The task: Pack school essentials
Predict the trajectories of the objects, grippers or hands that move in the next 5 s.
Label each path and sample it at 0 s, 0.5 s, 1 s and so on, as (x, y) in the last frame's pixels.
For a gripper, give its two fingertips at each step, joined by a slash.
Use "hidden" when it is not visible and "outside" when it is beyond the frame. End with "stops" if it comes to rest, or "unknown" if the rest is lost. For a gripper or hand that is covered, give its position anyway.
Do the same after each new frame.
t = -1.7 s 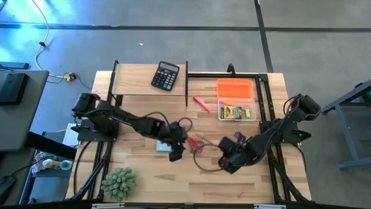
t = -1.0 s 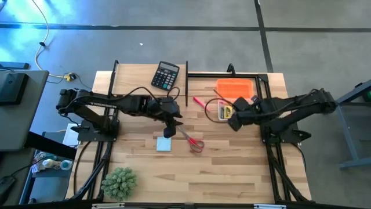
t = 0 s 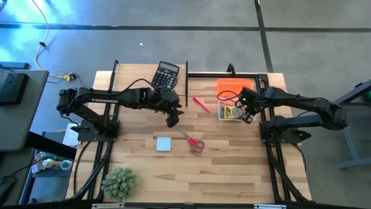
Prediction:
robot's left gripper: (182, 107)/(183, 112) (181, 106)/(183, 111) (181, 105)/(183, 111) (181, 106)/(183, 111) (181, 106)/(183, 111) (181, 105)/(183, 110) (172, 110)/(175, 114) (165, 120)/(167, 124) (160, 113)/(162, 117) (156, 106)/(158, 110) (156, 105)/(158, 109)
robot's right gripper: (248, 111)/(248, 110) (246, 111)/(246, 110) (250, 109)/(250, 108) (249, 107)/(249, 107) (249, 109)/(250, 104) (248, 106)/(250, 101) (218, 100)/(221, 96) (207, 93)/(209, 89) (207, 96)/(210, 91) (205, 105)/(208, 101) (204, 112)/(207, 108)

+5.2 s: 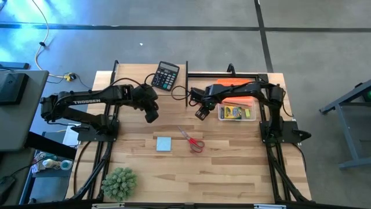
pink pen: (201, 105) (201, 105) (201, 105) (202, 105) (204, 104) (215, 96) (228, 95) (236, 100) (239, 104) (241, 105) (242, 106)
robot's right gripper: (205, 112)/(208, 108) (206, 113)/(209, 110) (208, 112)/(209, 112) (211, 114)/(211, 114) (212, 113)/(212, 113) (220, 103)/(220, 102) (233, 97)/(233, 97) (246, 105)/(246, 104) (249, 106)/(249, 106) (247, 106)/(249, 102) (236, 106)/(239, 103)

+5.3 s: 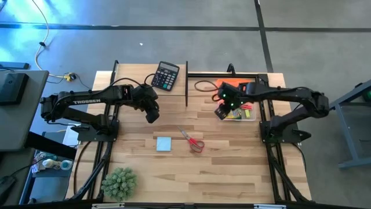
robot's left gripper: (156, 106)/(159, 111) (157, 112)/(159, 117) (155, 124)/(157, 130) (151, 129)/(154, 134) (147, 133)/(152, 137) stops
robot's right gripper: (220, 110)/(223, 108) (210, 113)/(212, 110) (200, 113)/(202, 109) (193, 130)/(194, 126) (191, 136)/(193, 131) (197, 147)/(200, 140) (197, 147)/(200, 142) (195, 147)/(199, 143) (197, 147)/(200, 142) (198, 148)/(201, 144) (201, 147)/(201, 146)

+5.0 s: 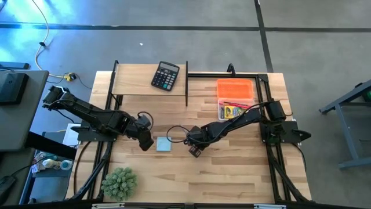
red-handled scissors: (192, 141) (199, 139) (210, 130) (228, 110) (243, 97) (245, 101) (242, 110) stops
robot's left gripper: (146, 134)/(150, 139) (146, 134)/(149, 140) (148, 135)/(150, 141) (149, 130)/(152, 136) (152, 125)/(156, 130) (157, 118)/(161, 122) stops
robot's right gripper: (201, 147)/(201, 146) (204, 147)/(205, 147) (209, 137)/(209, 137) (227, 115)/(227, 114) (248, 97)/(249, 96) (247, 114)/(247, 113) (247, 117)/(247, 116) (246, 118)/(247, 117) (246, 117)/(247, 116) (248, 115)/(249, 111) (243, 113)/(245, 109)

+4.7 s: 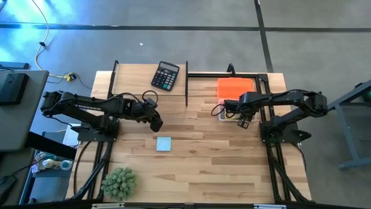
robot's left gripper: (157, 116)/(161, 120) (157, 117)/(161, 122) (157, 125)/(160, 129) (156, 134)/(159, 139) (161, 137)/(162, 145) (164, 137)/(164, 146) (161, 131)/(162, 141) (162, 133)/(164, 142) (162, 136)/(162, 145) (162, 134)/(162, 148) (162, 134)/(163, 149)
robot's right gripper: (248, 116)/(250, 112) (237, 113)/(239, 109) (214, 118)/(216, 115) (205, 123)/(207, 120) (201, 131)/(203, 128) stops

